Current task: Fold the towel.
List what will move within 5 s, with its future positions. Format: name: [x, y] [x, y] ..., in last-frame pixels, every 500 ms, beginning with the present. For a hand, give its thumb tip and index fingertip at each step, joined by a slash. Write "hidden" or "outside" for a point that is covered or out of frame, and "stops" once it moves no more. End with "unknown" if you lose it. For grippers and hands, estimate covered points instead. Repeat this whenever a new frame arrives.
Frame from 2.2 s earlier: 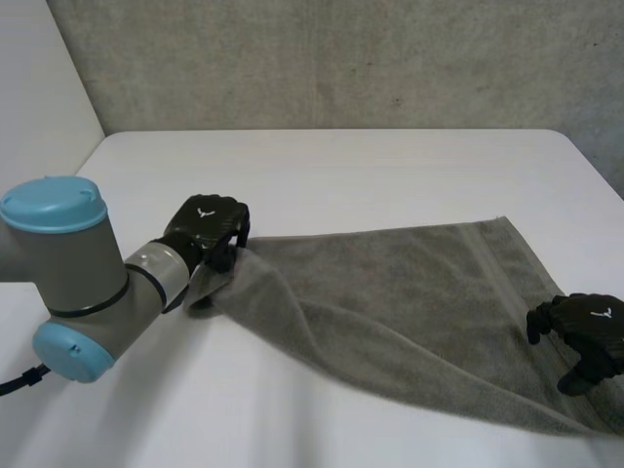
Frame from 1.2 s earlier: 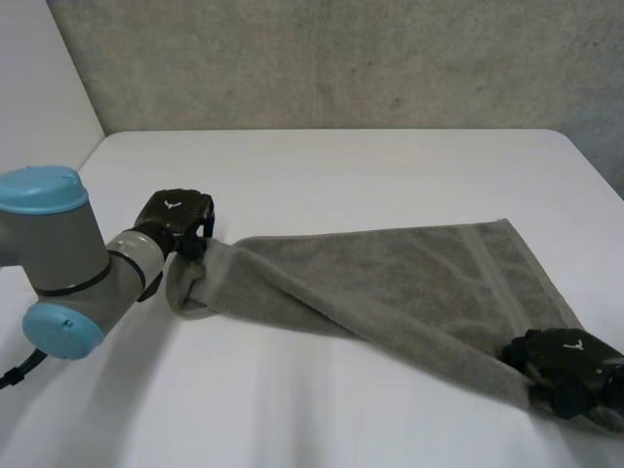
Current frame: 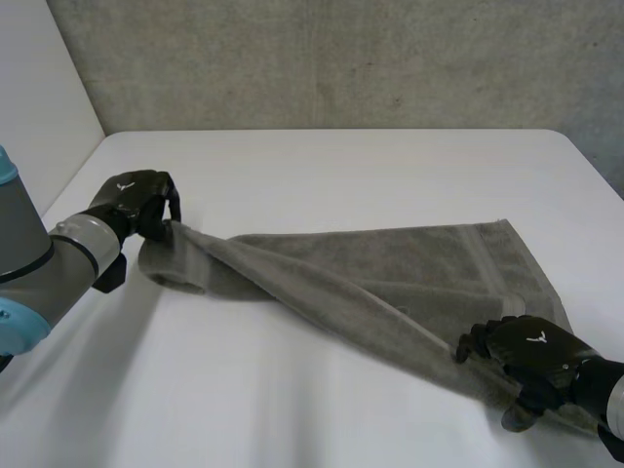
gray towel: [402, 294] [402, 295] [402, 295] [402, 295] [393, 290] [379, 271] [366, 247] [347, 155] [326, 158] [312, 250] [310, 258]
left hand: [163, 236]/[176, 221] [163, 242]/[176, 228] [163, 244]/[177, 229] [163, 245]/[178, 231] [163, 241]/[179, 227] [162, 208]/[177, 193] [160, 158]/[174, 142] [140, 76]/[156, 60] [120, 131]/[135, 109] [123, 257]/[135, 227] [164, 230]/[175, 199]
right hand: [510, 423]/[460, 361] [517, 417]/[481, 366] [520, 416]/[488, 368] [519, 417]/[490, 371] [528, 383]/[505, 350] [528, 292]/[508, 270] [515, 179]/[494, 159] [489, 90]/[467, 68] [473, 163]/[450, 142] [477, 296]/[452, 278] [486, 306]/[462, 286]

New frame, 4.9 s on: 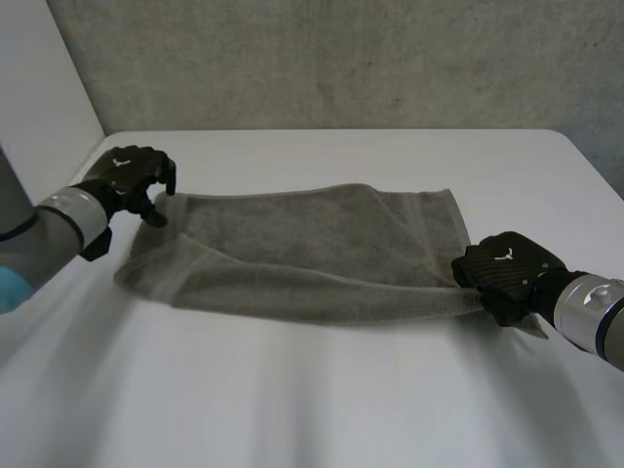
gray towel: [310, 257] [310, 258] [310, 258] [310, 259] [310, 260] [310, 262] [310, 264] [310, 264] [308, 260] [325, 228] [356, 167]
left hand: [161, 222]/[171, 193] [176, 263]/[190, 224] [179, 254]/[194, 217] [183, 260]/[197, 229] [186, 265]/[199, 238] [184, 262]/[196, 240] [177, 257]/[188, 233] [175, 255]/[187, 229] [167, 241]/[180, 220] [125, 159]/[137, 139] [63, 45]/[72, 12]
right hand: [487, 304]/[462, 285] [485, 311]/[460, 292] [483, 312]/[459, 293] [483, 315]/[459, 296] [483, 317]/[458, 298] [483, 318]/[458, 299] [482, 319]/[458, 299] [482, 319]/[457, 299] [489, 304]/[465, 284] [538, 194]/[519, 175] [616, 21]/[603, 4]

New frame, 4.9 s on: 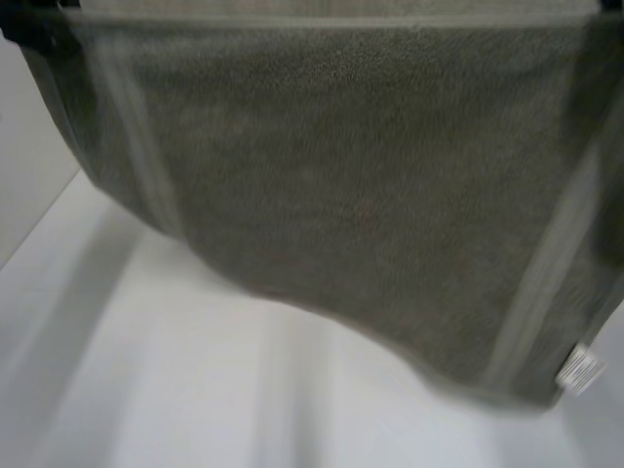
gray towel: [366, 175] [320, 135] [288, 141] [336, 200] [356, 255] [337, 250] [339, 260] [340, 264] [340, 264] [370, 270] [396, 277]
left hand: [63, 45]/[72, 12] outside [146, 101]/[152, 82] [119, 175]/[130, 153] [128, 202]/[138, 182] [141, 199]/[152, 183] [150, 211]/[158, 163] [159, 260]/[169, 202] [159, 291]/[175, 234] [153, 284]/[170, 226] [149, 271]/[165, 212]
right hand: [616, 21]/[603, 4] outside [471, 119]/[450, 100] [541, 187]/[513, 158] [546, 205]/[520, 182] [490, 210]/[470, 187] [506, 202]/[477, 143] [514, 261]/[475, 189] [517, 308]/[481, 250] [563, 276]/[540, 236] [560, 239]/[544, 210]

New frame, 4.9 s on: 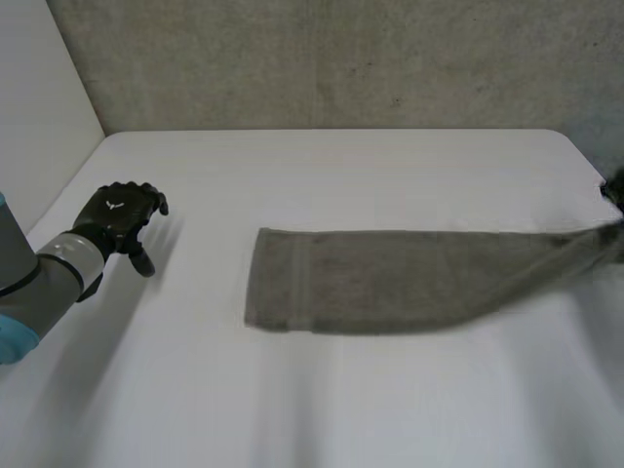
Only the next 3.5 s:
gray towel: [409, 277] [343, 279] [339, 280] [341, 280] [347, 283] [339, 288] [335, 293] [336, 297]
left hand: [148, 273]/[165, 214] [152, 265]/[168, 204] [252, 264]/[270, 201] [276, 284]/[308, 230] [272, 282]/[286, 242] [216, 241]/[232, 197] [201, 219]/[218, 172] [266, 256]/[272, 208]
right hand: [622, 229]/[610, 200] [304, 281]/[279, 253] [458, 326]/[414, 250] [445, 335]/[415, 286] [432, 319]/[410, 286] [336, 327]/[310, 294] [288, 351]/[252, 315] [365, 346]/[318, 280]

